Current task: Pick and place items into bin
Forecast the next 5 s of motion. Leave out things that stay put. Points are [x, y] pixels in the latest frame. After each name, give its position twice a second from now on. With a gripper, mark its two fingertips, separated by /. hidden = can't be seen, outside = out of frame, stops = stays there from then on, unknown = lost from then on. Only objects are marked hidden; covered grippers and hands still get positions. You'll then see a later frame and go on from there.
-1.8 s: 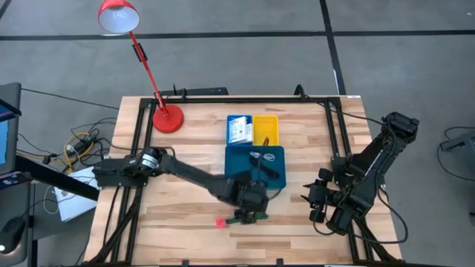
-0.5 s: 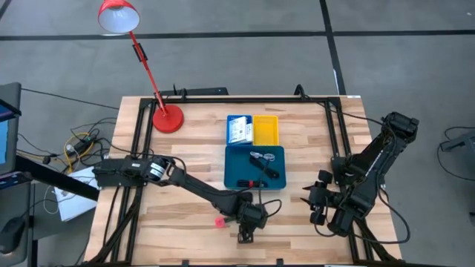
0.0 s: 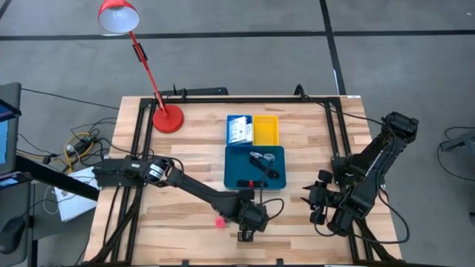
green marker: [246, 217] [245, 215] [243, 212] [243, 211] hidden hidden hidden hidden hidden [258, 177] [258, 177]
robot's left gripper: [253, 214]/[253, 222] [250, 206]/[251, 215] [248, 208]/[249, 216] [250, 210]/[250, 214] [260, 210]/[260, 210] [261, 190]/[261, 191] [262, 175]/[262, 176] [261, 166]/[261, 169] [240, 168]/[239, 174] [235, 197]/[235, 205] [226, 212]/[229, 222]

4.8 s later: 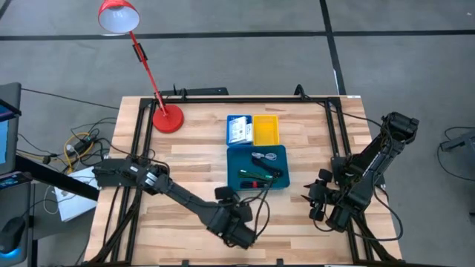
robot's left gripper: [231, 207]/[232, 215] [222, 219]/[225, 230] [224, 212]/[227, 224] [219, 203]/[224, 216] [210, 190]/[214, 203] [213, 195]/[217, 204] [224, 213]/[225, 223] [224, 207]/[226, 218] [218, 209]/[221, 220] [209, 205]/[212, 216] [198, 211]/[201, 221]
robot's right gripper: [302, 195]/[304, 187] [300, 195]/[301, 187] [295, 184]/[296, 176] [291, 181]/[293, 173] [290, 183]/[292, 175] stops

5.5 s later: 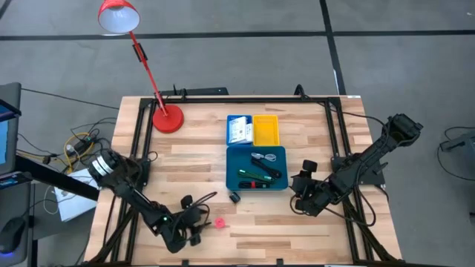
small pink cylinder: [220, 222] [220, 222] [220, 222] [220, 222] [220, 222] [220, 222] [220, 222] [220, 221] [220, 217] [223, 215] [227, 214]
robot's left gripper: [207, 212]/[210, 222] [209, 218]/[211, 228] [210, 221]/[212, 231] [211, 219]/[213, 229] [212, 216]/[215, 231] [215, 213]/[218, 227] [218, 211]/[221, 225] [221, 210]/[223, 225] [222, 212]/[223, 222] stops

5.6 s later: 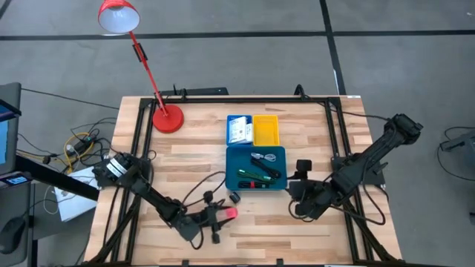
small pink cylinder: [232, 213] [240, 173] [249, 131] [261, 118] [264, 117] [264, 124] [264, 135] [260, 128] stops
robot's left gripper: [234, 208]/[236, 216] [243, 168]/[246, 175] [250, 121]/[252, 127] [263, 118]/[265, 124] [264, 117]/[266, 122] [263, 117]/[265, 123] [262, 114]/[264, 122] [244, 126]/[246, 134] [247, 146]/[247, 155] [233, 166]/[231, 175] [233, 189]/[227, 197]
robot's right gripper: [285, 188]/[285, 179] [296, 177]/[297, 168] [303, 165]/[305, 157] [307, 159]/[310, 151] [308, 154]/[310, 146] [308, 152]/[310, 145] [305, 149]/[308, 142] [299, 142]/[305, 135] [294, 156]/[299, 149] [290, 161]/[294, 153] [290, 161]/[293, 153]

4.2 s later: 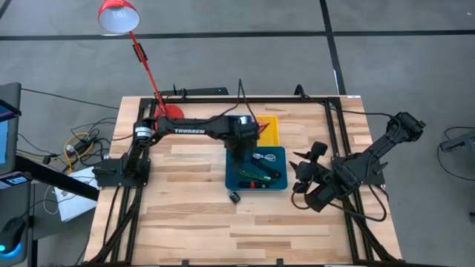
robot's left gripper: [242, 154]/[241, 162] [232, 181]/[228, 190] [237, 192]/[231, 200] [241, 193]/[235, 201] [241, 195]/[234, 202] [243, 191]/[237, 200] [240, 199]/[234, 207] [239, 197]/[232, 205] [237, 198]/[231, 206] [235, 197]/[230, 205] [232, 201]/[227, 210]
robot's right gripper: [290, 161]/[293, 153] [290, 161]/[293, 153] [290, 161]/[293, 153] [290, 164]/[293, 156] [290, 167]/[293, 159] [290, 169]/[293, 161] [291, 172]/[293, 164] stops

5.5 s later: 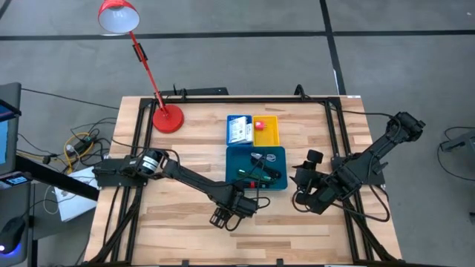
robot's left gripper: [230, 203]/[225, 211] [227, 202]/[222, 210] [223, 204]/[219, 211] [222, 205]/[219, 211] [228, 193]/[224, 198] [249, 153]/[245, 158] [269, 119]/[266, 125] [267, 120]/[263, 126] [272, 122]/[267, 127] [272, 125]/[267, 130] [271, 115]/[265, 125]

